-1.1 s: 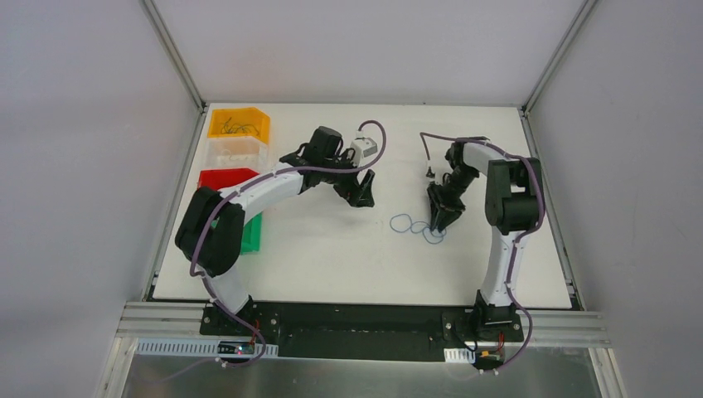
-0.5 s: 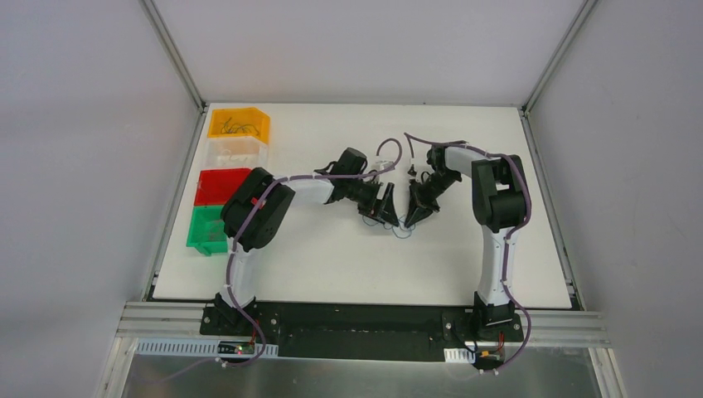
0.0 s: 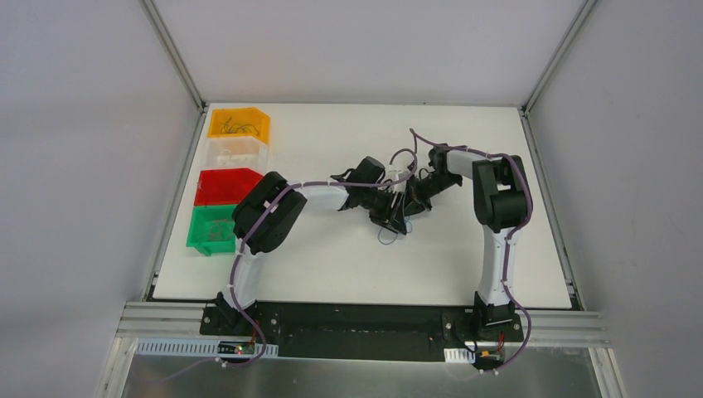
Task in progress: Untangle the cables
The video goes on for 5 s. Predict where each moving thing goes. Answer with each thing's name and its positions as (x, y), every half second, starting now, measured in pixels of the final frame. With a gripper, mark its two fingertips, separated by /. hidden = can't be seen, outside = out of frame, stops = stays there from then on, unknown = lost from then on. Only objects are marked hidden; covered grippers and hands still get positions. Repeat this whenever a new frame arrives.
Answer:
thin blue cable: (392, 228) (379, 223) (376, 222) (334, 175) (292, 127) (248, 104) (238, 120) (238, 126) stops
robot's left gripper: (396, 229)/(404, 231) (377, 218)/(392, 229) (386, 222)/(402, 234) (384, 222)/(386, 224) (345, 182)/(346, 183) (250, 96)/(251, 96) (245, 107)/(247, 108) (240, 113)/(247, 115) (207, 93)/(234, 99) (203, 103)/(233, 103) (244, 183)/(268, 171)
robot's right gripper: (395, 218)/(395, 218) (394, 219)/(394, 219) (389, 220)/(389, 220) (387, 218)/(389, 221) (415, 189)/(423, 200) (419, 189)/(432, 207) (420, 196)/(433, 213) (418, 197)/(432, 213) (415, 195)/(429, 211) (423, 186)/(441, 202) (427, 204)/(450, 219)

